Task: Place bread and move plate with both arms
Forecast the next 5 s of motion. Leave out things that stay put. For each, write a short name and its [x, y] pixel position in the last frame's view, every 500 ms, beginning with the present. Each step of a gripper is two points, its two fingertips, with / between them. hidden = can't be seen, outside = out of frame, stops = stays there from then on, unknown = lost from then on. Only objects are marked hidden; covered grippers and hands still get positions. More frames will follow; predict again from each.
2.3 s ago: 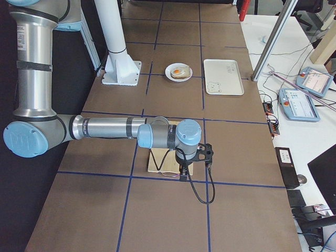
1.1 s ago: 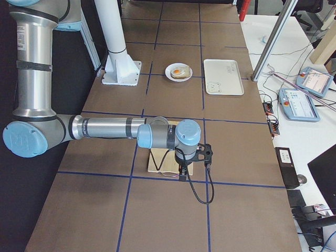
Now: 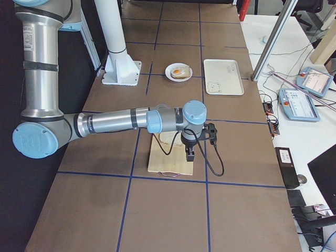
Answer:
robot's right gripper: [187, 140]/[189, 158] [185, 126]/[185, 142] [180, 124]/[178, 139] [177, 131]/[176, 146] [178, 134]/[177, 147] [176, 136]/[175, 147] [173, 137]/[172, 148] [172, 139]/[171, 149] [172, 140]/[171, 149] [171, 143]/[171, 145] [171, 141]/[171, 142]

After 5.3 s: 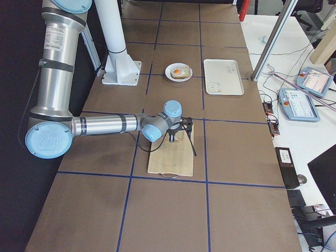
plain bread slice: [173, 132] [178, 110] [182, 90] [179, 80] [177, 70] [179, 70] stops
robot's left gripper: outside outside outside outside outside outside outside outside outside outside outside/[191, 2]
robot's right gripper: [172, 137]/[172, 138] [177, 116]/[177, 117] [182, 86]/[182, 87] [178, 66]/[178, 67] [179, 68]/[179, 69] [181, 70]/[181, 71] [181, 70]/[181, 71] [179, 71]/[179, 72] [180, 69]/[180, 73] [185, 64]/[185, 76] [203, 70]/[202, 83]

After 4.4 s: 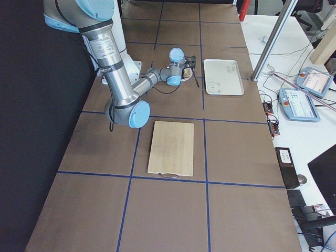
robot's left gripper: outside outside/[190, 0] [196, 10]/[195, 13] [195, 20]/[196, 21] [191, 34]/[192, 31] [183, 48]/[184, 47] [177, 58]/[178, 58] [177, 62]/[178, 62] [177, 63]/[178, 63] [178, 64]/[178, 64] [178, 66]/[179, 67]
robot's right gripper: [183, 65]/[183, 75] [199, 68]/[198, 81] [213, 82]/[214, 95] [214, 97]/[218, 109] [214, 108]/[220, 121] [211, 113]/[217, 126] [210, 115]/[216, 129] [210, 116]/[216, 129] [210, 116]/[216, 130] stops

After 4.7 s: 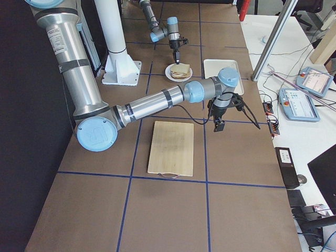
plain bread slice: [180, 69] [181, 69] [183, 69] [189, 68] [203, 67] [216, 65] [225, 66] [227, 67] stops
white round plate: [178, 72] [179, 72] [180, 72] [187, 71] [201, 70] [214, 69] [223, 69] [225, 71] stops
toast with fried egg: [180, 72] [181, 72] [182, 72] [189, 71] [202, 70] [215, 68] [224, 69] [226, 71] stops
robot's left gripper: [178, 65]/[178, 65] [178, 67]/[179, 67] [178, 65]/[178, 65] [180, 61]/[180, 61] [187, 59]/[188, 59] [204, 61]/[204, 61] [215, 64]/[215, 64] [216, 67]/[217, 67] [211, 59]/[219, 56] [205, 38]/[211, 40] [201, 19]/[204, 24]
robot's right gripper: [210, 117]/[216, 131] [210, 119]/[215, 133] [210, 118]/[215, 133] [210, 118]/[215, 132] [209, 119]/[214, 133] [211, 117]/[216, 132] [206, 127]/[210, 143] [201, 131]/[204, 147] [201, 131]/[204, 148] [195, 139]/[198, 156] [183, 150]/[185, 169]

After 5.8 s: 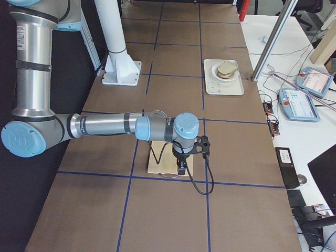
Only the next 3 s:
robot's left gripper: outside/[195, 3] outside outside stops
robot's right gripper: [179, 152]/[180, 171] [179, 153]/[180, 172] [177, 156]/[177, 175] [176, 159]/[176, 178] [175, 162]/[174, 181] stops

